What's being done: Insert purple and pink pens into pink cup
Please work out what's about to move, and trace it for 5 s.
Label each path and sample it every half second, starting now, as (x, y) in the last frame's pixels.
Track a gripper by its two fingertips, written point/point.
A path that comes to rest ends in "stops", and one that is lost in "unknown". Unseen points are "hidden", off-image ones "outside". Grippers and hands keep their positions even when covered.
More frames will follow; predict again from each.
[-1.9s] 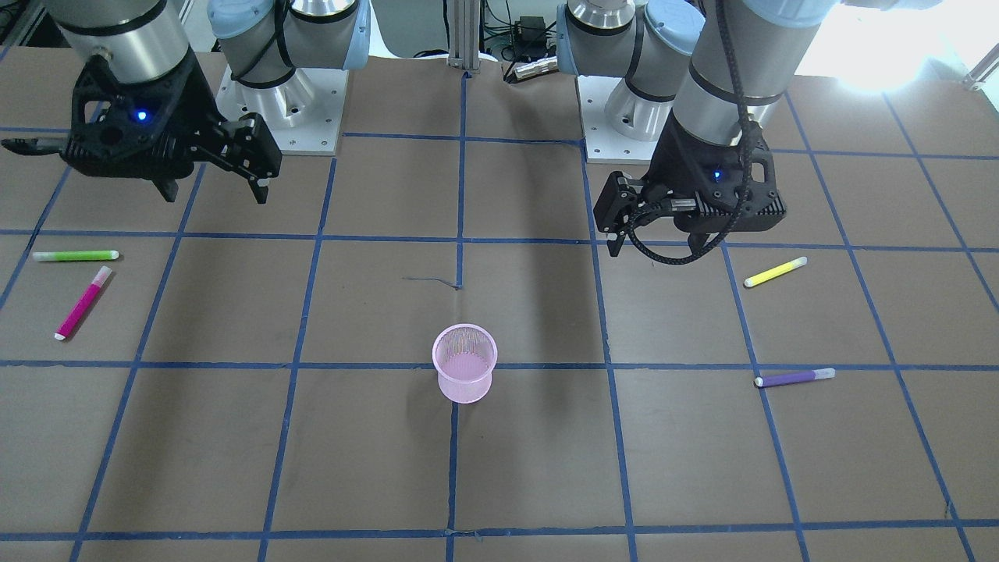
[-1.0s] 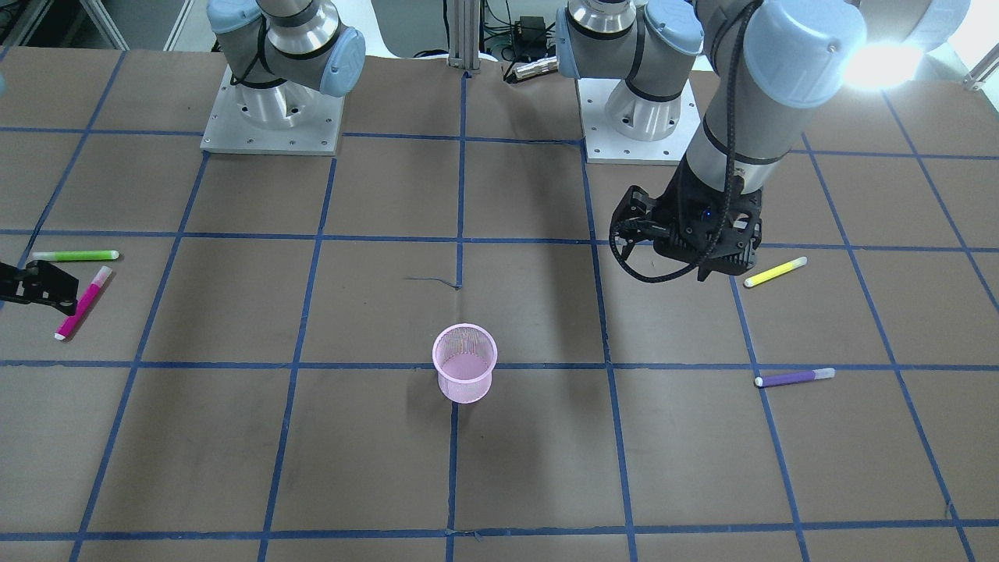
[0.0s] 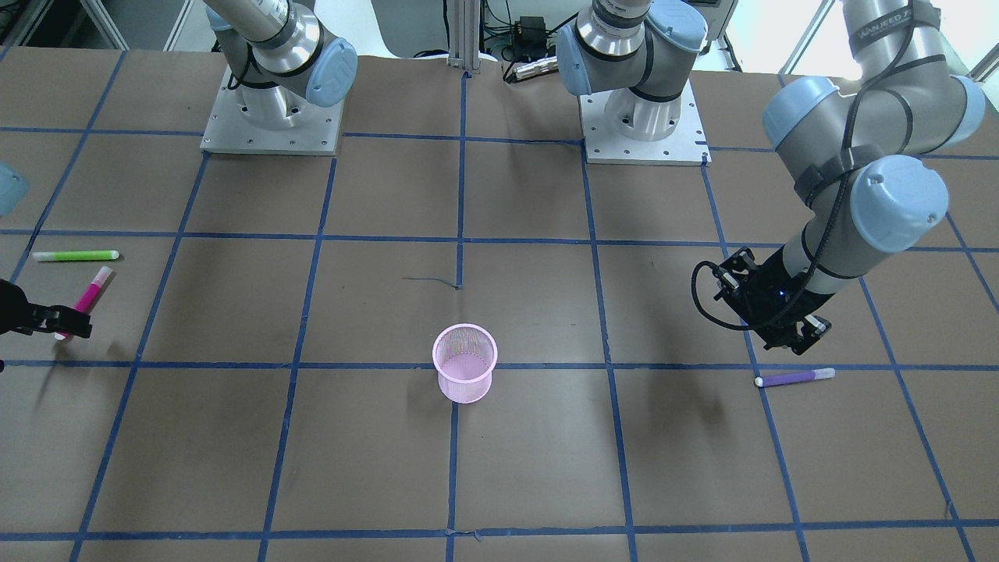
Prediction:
pink pen: (83, 303) (73, 304) (64, 306) (55, 308) (25, 355) (205, 366) (373, 350) (463, 345) (461, 354) (463, 365) (464, 368)
purple pen: (795, 376) (795, 376) (795, 376) (795, 376) (795, 376) (795, 376) (795, 376) (795, 377) (799, 381) (808, 388) (785, 401)
robot's left gripper: (766, 343)/(720, 299) (789, 381)/(762, 330) (773, 404)/(759, 349) (777, 423)/(766, 368) (774, 421)/(761, 368) (771, 414)/(758, 362) (770, 410)/(758, 359) (771, 406)/(760, 363) (769, 393)/(767, 383) (776, 393)/(774, 387) (769, 405)/(767, 400)
robot's right gripper: (87, 331)/(33, 328) (89, 328)/(38, 325) (78, 324)/(52, 322) (50, 333)/(38, 333) (9, 378)/outside (254, 398)/(238, 400) (456, 360)/(442, 364) (479, 354)/(465, 357) (466, 358)/(453, 361) (459, 377)/(400, 386) (436, 387)/(353, 394)

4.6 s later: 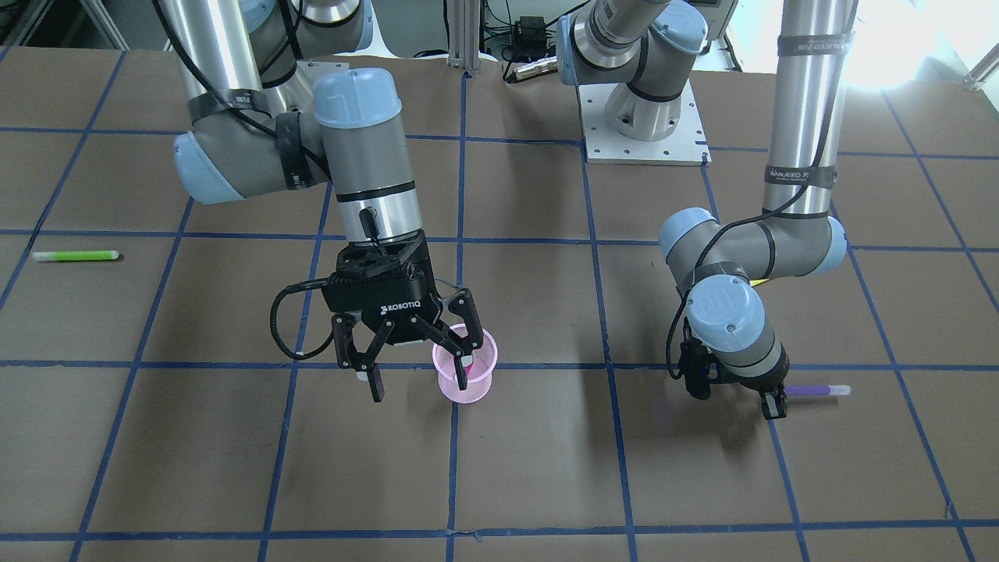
purple pen: (810, 390) (776, 405) (690, 396) (575, 369) (479, 345) (470, 330) (464, 326) (465, 354) (465, 372) stops
robot's left gripper: (778, 395)/(776, 389) (757, 408)/(755, 403) (672, 400)/(668, 395) (559, 373)/(554, 368) (477, 341)/(473, 336) (474, 337)/(461, 319) (511, 356)/(468, 304) (527, 365)/(481, 313) (575, 377)/(523, 326) (648, 350)/(588, 308) (716, 281)/(648, 251)
robot's right gripper: (457, 387)/(386, 396) (412, 373)/(328, 378) (306, 278)/(219, 284) (282, 212)/(193, 216) (252, 215)/(162, 218) stops

